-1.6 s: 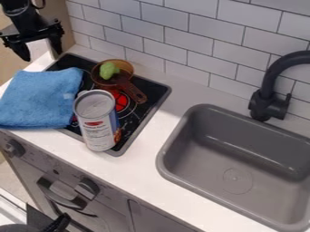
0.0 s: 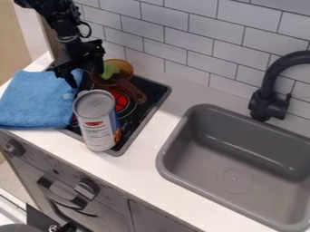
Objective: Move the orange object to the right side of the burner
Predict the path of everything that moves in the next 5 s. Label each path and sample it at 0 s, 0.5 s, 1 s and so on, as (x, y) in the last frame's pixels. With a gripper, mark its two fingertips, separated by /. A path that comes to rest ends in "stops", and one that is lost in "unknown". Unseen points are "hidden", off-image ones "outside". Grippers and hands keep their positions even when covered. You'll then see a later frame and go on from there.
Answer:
orange translucent pan: (116, 78) (116, 79) (116, 79) (117, 79) (125, 80) (134, 80) (146, 90) (153, 93) (153, 94) stops
green toy broccoli: (108, 70) (108, 71) (107, 72) (109, 72) (119, 70) (129, 69) (142, 78) (151, 81) (155, 82) (158, 83) (158, 83)
black robot gripper: (75, 88)/(101, 74) (80, 90)/(100, 78) (86, 91)/(100, 82) (92, 92)/(101, 85) (101, 90)/(109, 84) (110, 87)/(118, 82) (124, 95)/(131, 92) (132, 98)/(139, 94) (129, 97)/(143, 94) (120, 92)/(143, 90) (100, 77)/(132, 73)

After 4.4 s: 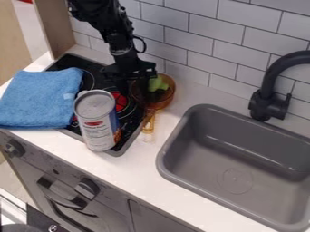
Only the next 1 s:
black robot gripper: (124, 95)/(146, 94) (104, 80)/(134, 77) (73, 77)/(103, 69)

